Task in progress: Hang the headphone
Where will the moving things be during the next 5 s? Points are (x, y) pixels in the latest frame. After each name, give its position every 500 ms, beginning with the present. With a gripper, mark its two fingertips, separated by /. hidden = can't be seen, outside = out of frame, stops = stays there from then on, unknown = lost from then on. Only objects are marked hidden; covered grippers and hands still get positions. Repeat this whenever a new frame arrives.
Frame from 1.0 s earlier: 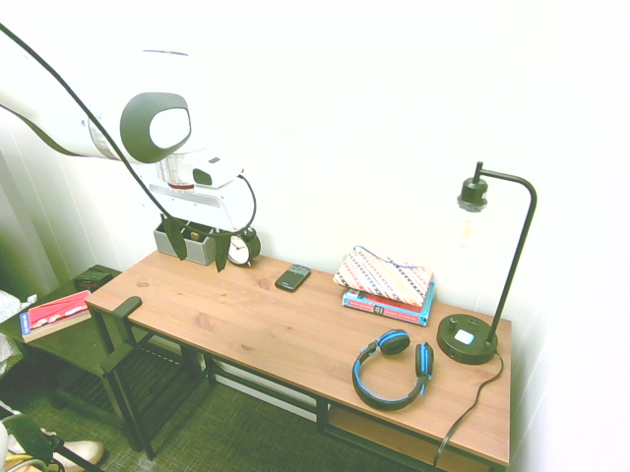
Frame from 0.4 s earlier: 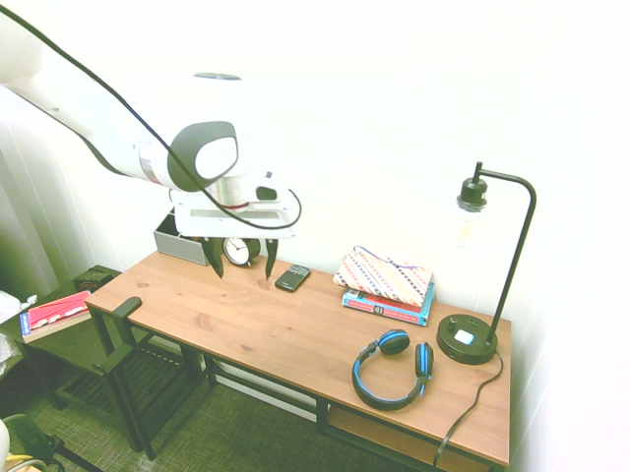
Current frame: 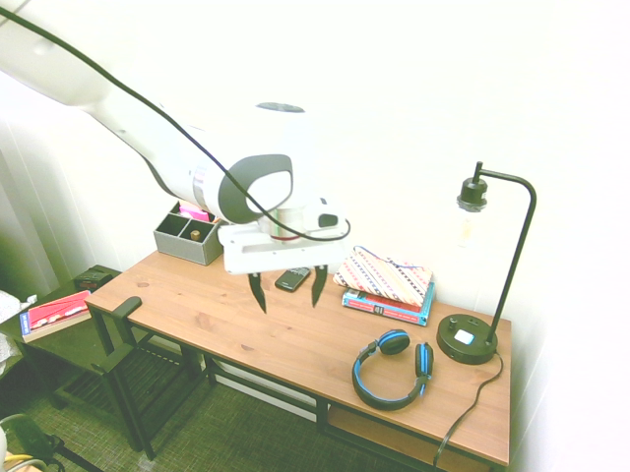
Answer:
black and blue headphones: (393, 370) (393, 370) (393, 370) (393, 370) (394, 371) (329, 351) (241, 323) (152, 295) (78, 298) (78, 335) (86, 358)
gripper: (323, 309)/(279, 316) (377, 354)/(335, 363) (379, 378)/(339, 387) (378, 384)/(346, 390) (371, 390)/(356, 393) (364, 377)/(362, 377) (305, 311)/(304, 311) (144, 274)/(143, 273) (58, 280)/(58, 279) (68, 312)/(68, 311) (77, 334)/(76, 333)

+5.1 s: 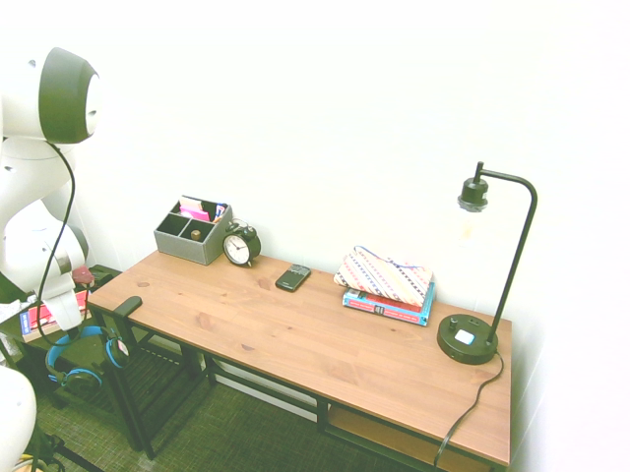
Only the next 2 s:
black and blue headphones: (87, 360) (101, 370) (109, 382) (115, 383) (118, 384)
gripper: (78, 336)/(78, 335) (92, 346)/(91, 345) (94, 348)/(93, 346) (90, 341)/(82, 333) (138, 278)/(117, 273)

